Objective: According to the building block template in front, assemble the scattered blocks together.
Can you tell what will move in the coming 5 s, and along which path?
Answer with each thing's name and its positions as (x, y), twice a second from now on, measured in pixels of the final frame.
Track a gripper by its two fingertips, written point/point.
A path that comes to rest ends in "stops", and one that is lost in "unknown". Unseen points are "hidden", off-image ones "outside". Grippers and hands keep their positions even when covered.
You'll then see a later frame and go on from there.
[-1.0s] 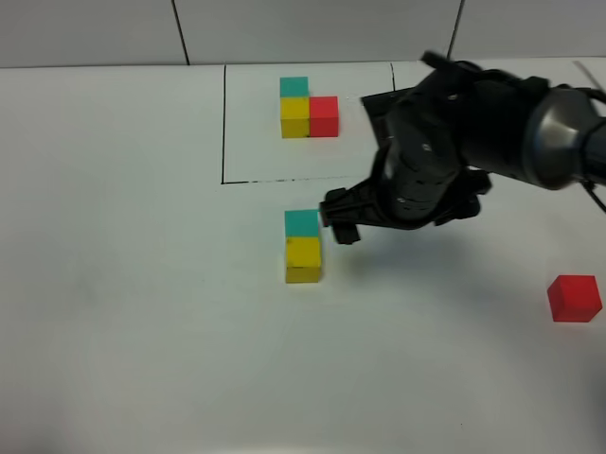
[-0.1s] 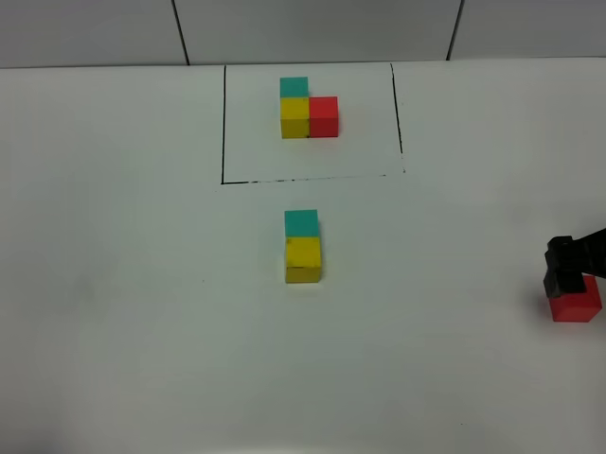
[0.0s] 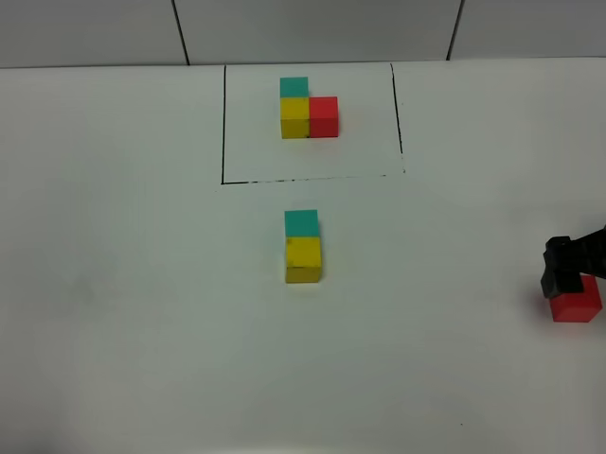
red cube: (574, 298) (574, 298) (574, 298) (533, 286) (464, 267) (392, 255) (359, 260) (350, 261) (341, 259) (337, 257) (336, 257)
black robot gripper: (551, 294)/(604, 289) (551, 301)/(604, 297) (549, 308)/(604, 305) (517, 308)/(555, 291) (466, 303)/(472, 263) (404, 287)/(395, 244) (372, 289)/(364, 248) (362, 292)/(355, 250) (353, 292)/(347, 248) (348, 292)/(342, 248) (347, 292)/(342, 248)

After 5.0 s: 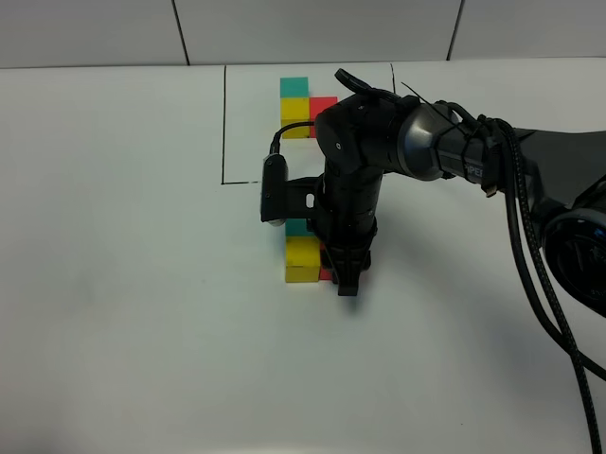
black robot gripper: (347, 292)/(342, 248) (335, 298)/(337, 246) outside outside outside outside outside outside outside outside outside

